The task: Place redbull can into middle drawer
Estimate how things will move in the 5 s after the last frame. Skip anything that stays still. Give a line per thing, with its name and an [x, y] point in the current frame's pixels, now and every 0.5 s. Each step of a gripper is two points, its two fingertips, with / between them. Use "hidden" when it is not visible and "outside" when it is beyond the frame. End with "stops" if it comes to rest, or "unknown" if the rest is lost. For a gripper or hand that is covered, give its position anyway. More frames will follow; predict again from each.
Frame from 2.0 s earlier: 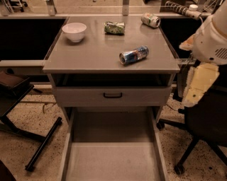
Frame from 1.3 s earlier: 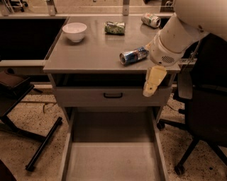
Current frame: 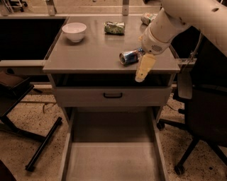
blue and silver Red Bull can: [134, 55] [134, 55] [134, 55] [134, 55] [134, 55] [134, 55] [134, 55] [134, 55] [133, 54] [136, 51] [146, 47]
robot gripper with yellow fingers: [139, 81]/[139, 39] [137, 77]/[138, 39] [135, 74]/[137, 38] [135, 72]/[137, 39] [138, 71]/[139, 41] [138, 68]/[139, 41] [137, 68]/[138, 41] [135, 66]/[136, 42] [134, 63]/[135, 47] [137, 59]/[138, 47] [147, 55]/[149, 42]

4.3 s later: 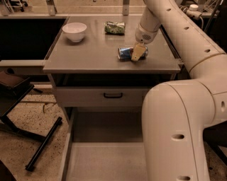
blue and silver Red Bull can: [133, 53] [143, 49] [152, 55] [145, 72] [131, 88] [129, 94] [128, 101] [122, 116] [116, 132] [114, 134] [112, 138]
robot gripper with yellow fingers: [134, 60]/[135, 49] [144, 57]/[145, 44] [153, 65]/[154, 49] [146, 83]/[148, 65] [134, 98]/[134, 80] [132, 105]/[132, 87] [130, 111]/[131, 94] [123, 126]/[125, 110] [116, 140]/[119, 127] [115, 142]/[118, 129] [113, 145]/[116, 133]

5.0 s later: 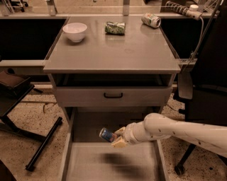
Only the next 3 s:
blue and silver Red Bull can: [112, 138] [113, 139] [115, 143] [116, 147] stops
robot gripper with yellow fingers: [113, 145]/[116, 133] [113, 147]/[116, 135] [114, 150]/[118, 139] [116, 154]/[119, 143] [116, 155]/[119, 144] stops

